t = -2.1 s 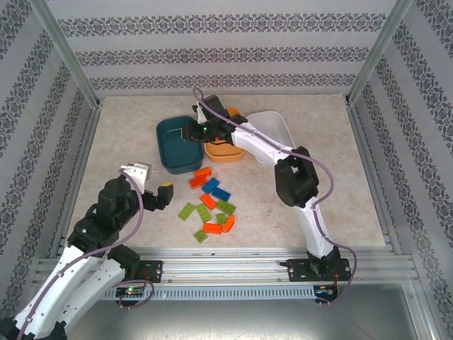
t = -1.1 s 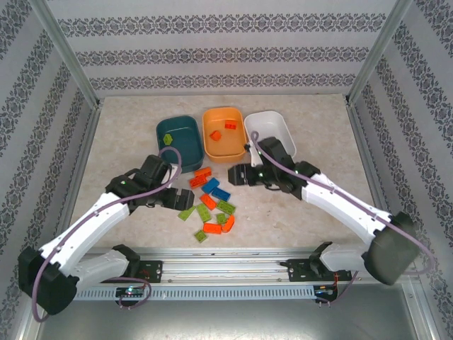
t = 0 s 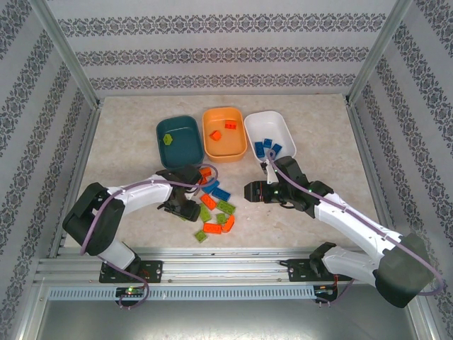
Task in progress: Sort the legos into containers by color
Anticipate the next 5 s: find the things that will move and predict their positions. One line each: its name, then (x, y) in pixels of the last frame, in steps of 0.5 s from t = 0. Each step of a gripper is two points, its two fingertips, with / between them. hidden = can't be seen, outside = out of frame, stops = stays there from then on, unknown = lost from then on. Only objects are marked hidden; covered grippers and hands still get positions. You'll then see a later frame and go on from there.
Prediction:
long green lego brick: (186, 211) (186, 211) hidden hidden (186, 197) (186, 197) (186, 197) (184, 196) (182, 194) (178, 162) (183, 136)
robot's left gripper: (179, 211)/(193, 217) (180, 212)/(189, 215) (180, 204)/(188, 206) (170, 172)/(179, 171) (175, 167)/(189, 166) (174, 199)/(190, 198) (179, 198)/(194, 197) (181, 197)/(189, 197) (180, 195)/(186, 195) (175, 165)/(182, 164) (179, 133)/(185, 132)
robot's right gripper: (245, 192)/(258, 192) (245, 192)/(258, 192) (246, 192)/(258, 192) (244, 192)/(257, 192) (246, 193)/(259, 194) (237, 203)/(250, 202) stops

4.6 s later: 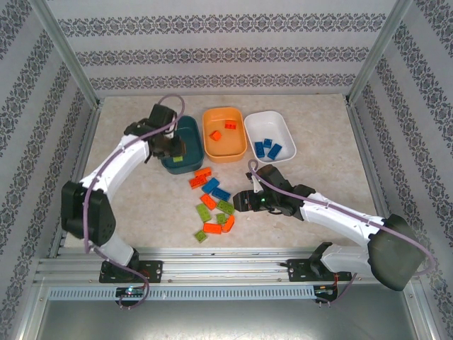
long green lego brick: (177, 154) (184, 132) (187, 140) stops
long green lego brick: (203, 212) (203, 212) (203, 212) hidden hidden hidden hidden hidden hidden (178, 139) (173, 152)
robot's left gripper: (174, 152)/(180, 152) (180, 132)/(186, 131) (173, 134)/(187, 133) (156, 161)/(173, 159) (147, 180)/(165, 177) (144, 182)/(162, 180) (142, 183)/(160, 181) (136, 181)/(155, 179) (140, 182)/(161, 179) (154, 201)/(172, 198) (156, 201)/(174, 198)
robot's right gripper: (235, 202)/(248, 201) (236, 203)/(250, 201) (222, 210)/(235, 205) (196, 222)/(210, 214) (199, 221)/(212, 213) (196, 219)/(206, 213) (196, 215)/(205, 210) (196, 209)/(202, 206) (191, 148)/(198, 148) (177, 138)/(183, 139) (176, 136)/(187, 138)

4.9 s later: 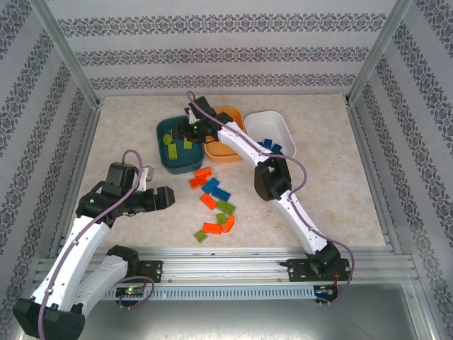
small green lego brick: (201, 236) hidden hidden hidden hidden hidden hidden hidden hidden (184, 154) (184, 154)
curved orange lego brick: (228, 224) (228, 224) (228, 224) (228, 224) (228, 224) (228, 224) (228, 224) (228, 224) (229, 224) (230, 224) (231, 200)
robot's left gripper: (154, 201)/(173, 198) (178, 214)/(197, 218) (190, 224)/(207, 238) (195, 226)/(210, 240) (196, 231)/(207, 241) (197, 232)/(203, 238) (187, 200)/(196, 204) (176, 154)/(184, 156) (182, 142)/(190, 144) (179, 138)/(190, 141) (172, 138)/(185, 140)
robot's right gripper: (175, 136)/(186, 138) (200, 143)/(212, 144) (236, 195)/(249, 195) (243, 195)/(256, 195) (243, 195)/(256, 196) (243, 195)/(257, 196) (237, 211)/(251, 211) (223, 223)/(237, 221) (223, 224)/(235, 223) (227, 223)/(234, 222) (233, 221)/(240, 221)

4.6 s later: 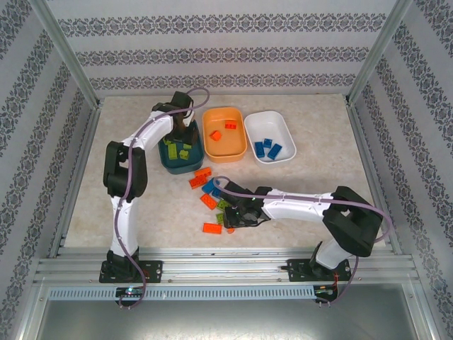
curved orange lego brick: (231, 225) (231, 194) (231, 163) (229, 145) (224, 145) (219, 145) stops
robot's left gripper: (179, 139)/(190, 141) (171, 143)/(184, 144) (184, 184)/(200, 188) (188, 212)/(211, 222) (189, 218)/(213, 226) (200, 225)/(224, 233) (203, 225)/(224, 232) (205, 226)/(221, 231) (194, 188)/(212, 191) (213, 126)/(230, 129) (217, 124)/(232, 128)
robot's right gripper: (228, 223)/(235, 222) (235, 220)/(241, 219) (240, 165)/(245, 165) (223, 139)/(227, 140) (219, 132)/(229, 135) (229, 133)/(242, 135) (239, 155)/(251, 157) (242, 157)/(254, 159) (253, 169)/(266, 171) (261, 195)/(273, 197) (265, 202)/(278, 205)

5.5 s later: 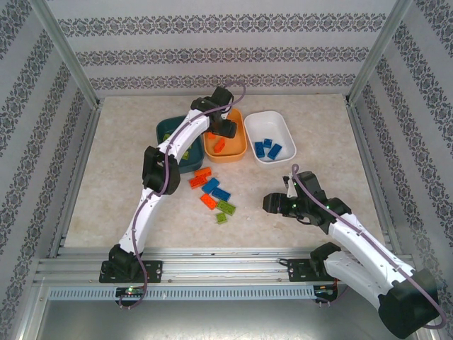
small green lego brick: (222, 218) (222, 218) (222, 218) hidden hidden hidden hidden hidden hidden hidden (176, 132)
robot's left gripper: (213, 129)/(228, 133) (212, 129)/(230, 133) (184, 141)/(207, 146) (165, 184)/(188, 187) (159, 185)/(183, 187) (154, 186)/(179, 189) (152, 187)/(177, 190) (151, 188)/(176, 190) (150, 195)/(174, 195) stops
robot's right gripper: (265, 203)/(279, 206) (263, 205)/(278, 207) (236, 207)/(251, 205) (212, 216)/(226, 211) (216, 223)/(230, 218) (214, 222)/(226, 218) (216, 218)/(224, 216) (215, 193)/(223, 191) (190, 142)/(197, 141) (172, 126)/(180, 126) (177, 128)/(190, 127)

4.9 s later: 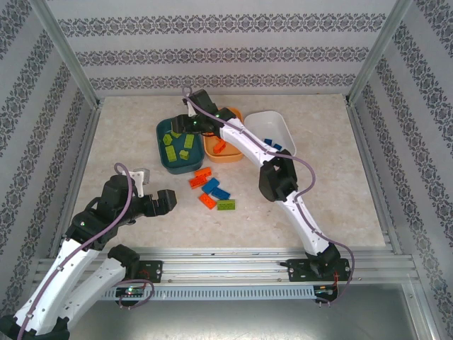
long green lego brick: (226, 205) (226, 205) (226, 205) (226, 205) (224, 206) (226, 196) (211, 167) (182, 143) (170, 142) stops
robot's left gripper: (151, 197)/(174, 195) (157, 202)/(179, 199) (169, 201)/(189, 196) (164, 200)/(185, 195) (162, 202)/(183, 198) (162, 203)/(183, 198) (161, 201)/(182, 197) (158, 200)/(179, 196) (157, 202)/(178, 198) (156, 198)/(177, 194) (167, 202)/(185, 195)
robot's right gripper: (175, 126)/(187, 126) (211, 149)/(227, 146) (222, 204)/(243, 202) (213, 205)/(235, 203) (215, 204)/(232, 202) (219, 200)/(233, 198) (203, 156)/(218, 156) (174, 135)/(187, 136) (166, 120)/(183, 122) (203, 145)/(222, 142) (231, 196)/(246, 189)

